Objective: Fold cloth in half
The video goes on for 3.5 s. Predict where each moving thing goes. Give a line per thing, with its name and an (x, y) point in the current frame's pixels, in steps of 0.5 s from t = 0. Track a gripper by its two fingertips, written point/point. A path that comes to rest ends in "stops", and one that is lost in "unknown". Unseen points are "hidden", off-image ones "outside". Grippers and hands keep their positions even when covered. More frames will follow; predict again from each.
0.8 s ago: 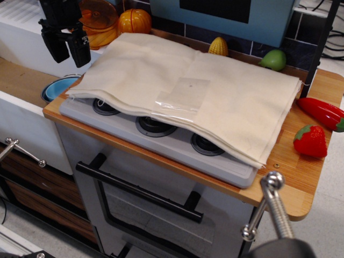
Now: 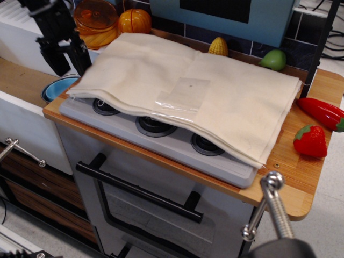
cream cloth: (190, 93) (190, 93) (190, 93) (190, 93) (187, 92) (187, 91) (198, 90) (215, 93)
black robot gripper: (62, 74)/(85, 75) (73, 63)/(97, 62) (84, 51)/(109, 49) (93, 60)/(114, 60) (101, 60)/(113, 62) (110, 56)/(115, 58) (138, 42)/(144, 44) (169, 41)/(174, 43)

